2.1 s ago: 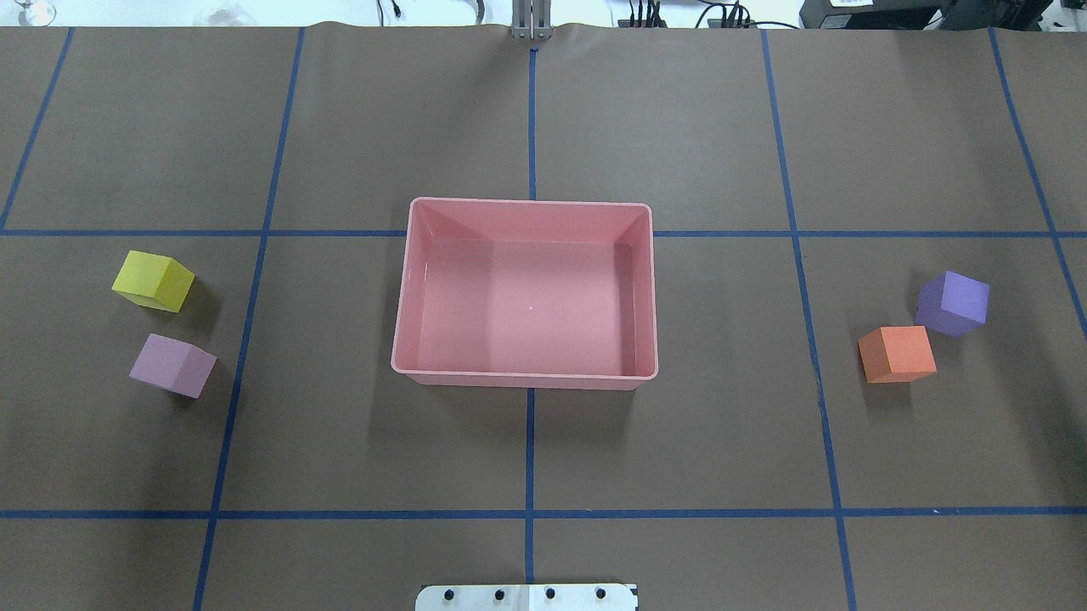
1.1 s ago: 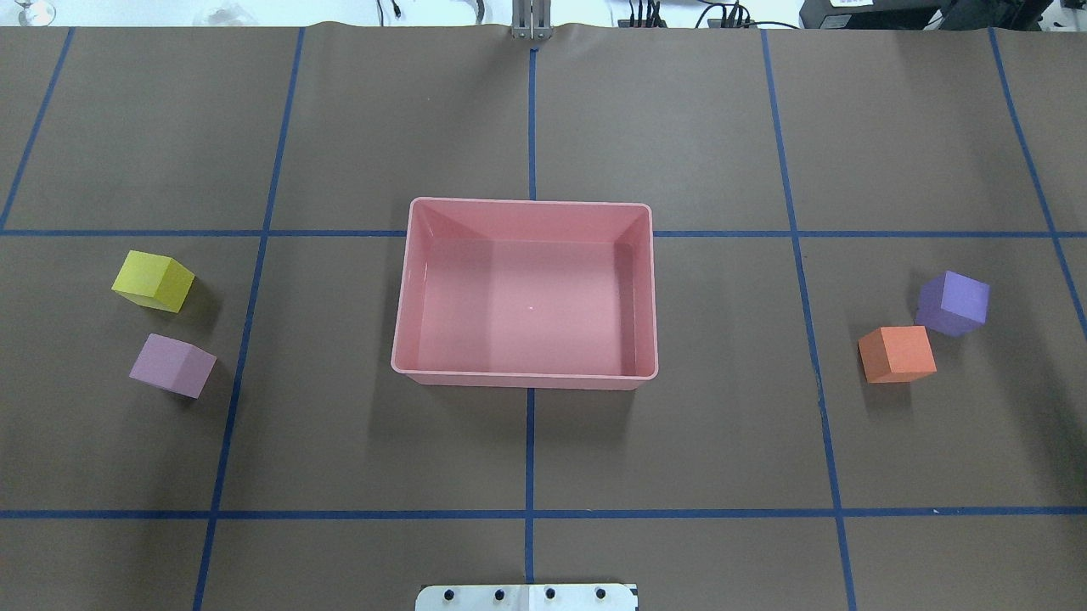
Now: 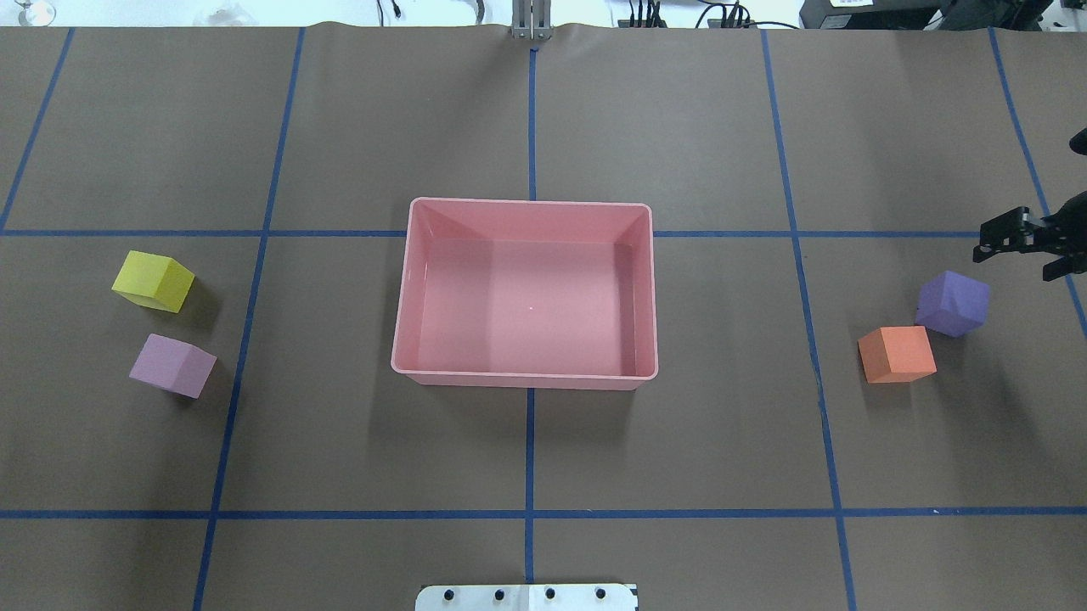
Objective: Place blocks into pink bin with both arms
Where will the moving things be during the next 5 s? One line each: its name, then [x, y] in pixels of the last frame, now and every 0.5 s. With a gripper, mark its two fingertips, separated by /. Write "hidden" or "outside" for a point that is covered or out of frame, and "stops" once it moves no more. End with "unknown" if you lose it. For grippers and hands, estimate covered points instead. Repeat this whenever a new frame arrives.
purple block: [953, 304] [953, 304] [953, 304] [950, 302] [933, 278] [873, 179] [707, 208] [626, 264] [591, 308] [573, 310] [569, 305]
robot's left gripper: outside outside outside outside outside outside outside/[40, 249] [48, 266]/[111, 250] [121, 302]/[186, 290] [148, 332]/[211, 339] [130, 334]/[192, 354]
robot's right gripper: [983, 256]/[1049, 272] [949, 269]/[1012, 289] [936, 289]/[999, 306] [935, 295]/[996, 312] [921, 276]/[960, 288] [853, 164]/[895, 182] [678, 190]/[720, 212] [583, 262]/[624, 283] [568, 291]/[609, 311] [560, 283]/[623, 311] [578, 270]/[643, 294]

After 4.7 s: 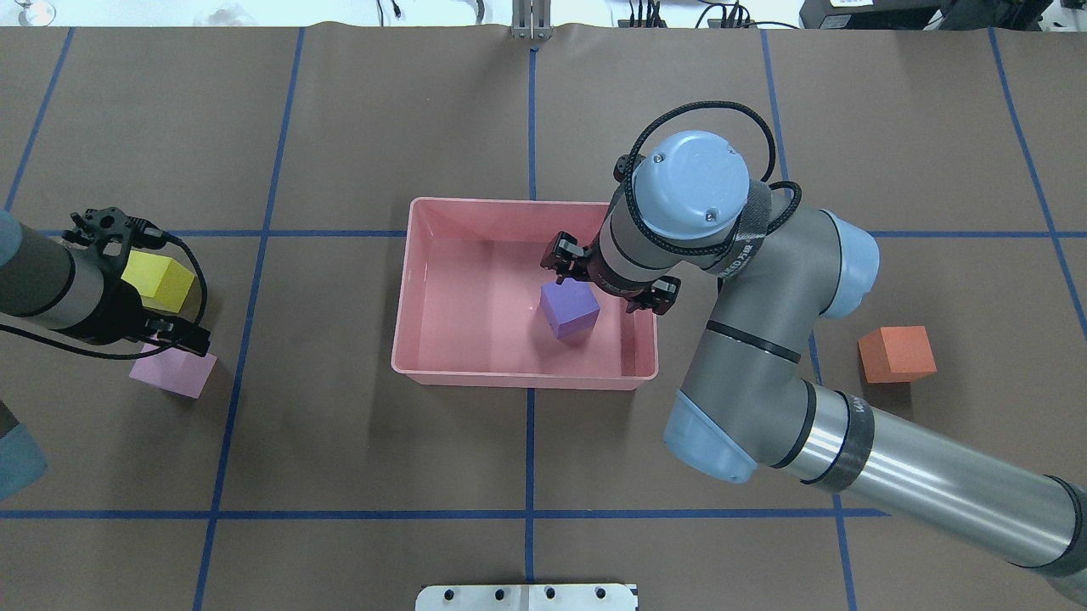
light pink block: [173, 365] [173, 365] [174, 366] [176, 368] [236, 348] [331, 313] [437, 274] [482, 276] [493, 288] [502, 288] [506, 283]
robot's left gripper: [143, 334]/[205, 347] [127, 336]/[190, 357] [137, 337]/[199, 357] [150, 347]/[208, 366] [197, 354]/[232, 364] [322, 295]/[366, 295] [428, 265]/[472, 261] [463, 270]/[503, 266] [471, 280]/[511, 276] [460, 275]/[526, 269] [460, 267]/[527, 262]
robot's right gripper: [563, 280]/[627, 306] [589, 263]/[654, 285] [598, 258]/[663, 279] [612, 234]/[676, 256] [696, 191]/[762, 209] [821, 187]/[890, 195] [875, 223]/[944, 228] [881, 252]/[949, 256] [871, 301]/[938, 302] [875, 331]/[940, 331] [869, 345]/[933, 343]

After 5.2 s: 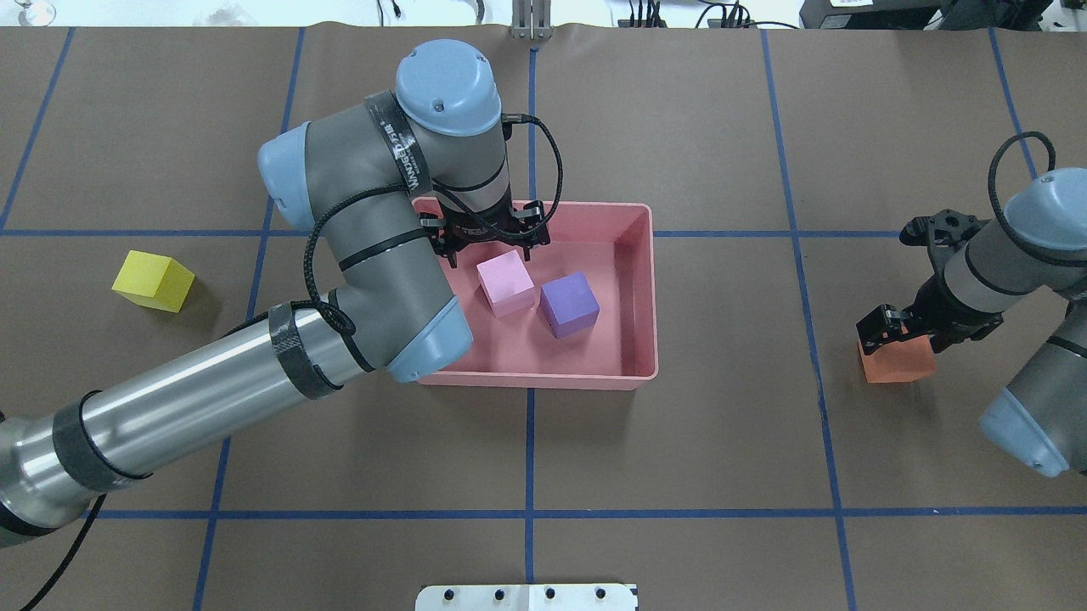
orange block: [897, 355] [897, 355] [799, 318] [690, 277] [573, 301] [532, 326] [533, 344] stops
yellow block: [153, 282] [153, 282] [153, 282] [153, 282] [153, 282] [153, 282] [153, 282] [153, 282] [153, 282] [153, 282] [179, 276]
robot's left gripper: [457, 259]/[523, 253] [397, 213]/[466, 211] [172, 202]/[241, 215] [25, 206]/[91, 229] [30, 204]/[98, 223] [37, 200]/[105, 219] [64, 212]/[132, 231] [92, 238]/[157, 258] [111, 256]/[172, 275] [122, 269]/[181, 287] [163, 268]/[203, 278]
robot's right gripper: [868, 349]/[931, 347] [878, 355]/[919, 354] [837, 288]/[880, 292] [692, 239]/[738, 252] [550, 290]/[594, 305] [513, 315]/[554, 330] [508, 332]/[556, 349] [531, 304]/[598, 329] [611, 269]/[677, 296] [632, 253]/[697, 281] [710, 218]/[777, 241]

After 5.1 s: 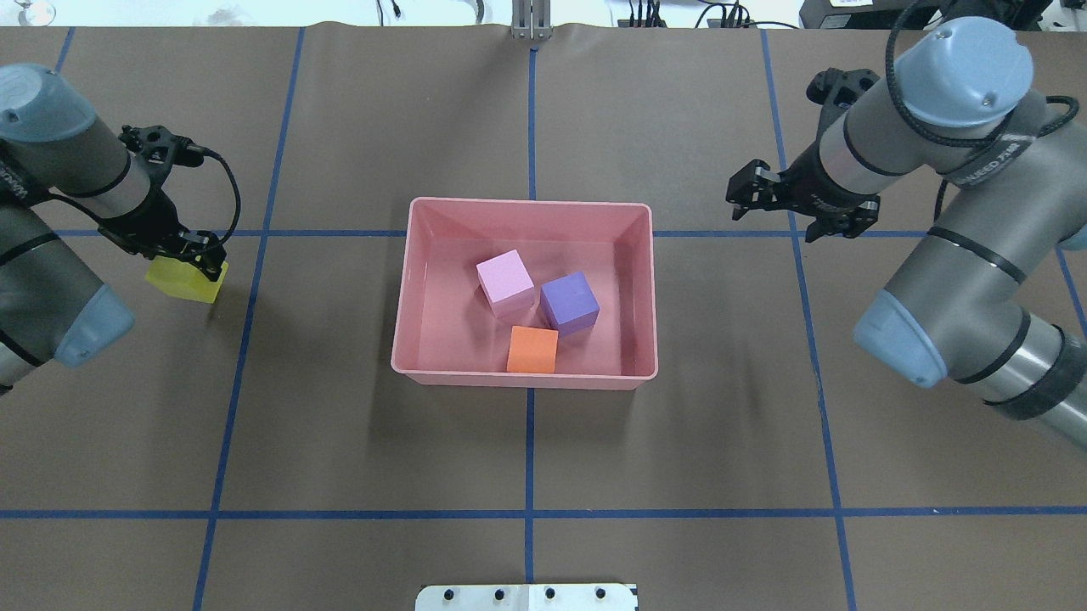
yellow block: [187, 275] [275, 221] [392, 283] [443, 307] [460, 314] stops
robot's left gripper: [175, 265]/[215, 274] [263, 219]/[311, 217] [379, 277]/[430, 272] [427, 309]/[473, 306] [435, 309]/[481, 306] [433, 291]/[501, 287] [323, 249]/[401, 249] [33, 197]/[109, 215] outside outside outside
robot's right gripper: [733, 216]/[800, 237] [850, 222]/[920, 230] [901, 227]/[972, 231] [915, 227]/[985, 232] [919, 229]/[989, 234] [922, 228]/[992, 233] [967, 216]/[1037, 220] [1078, 210]/outside outside outside outside

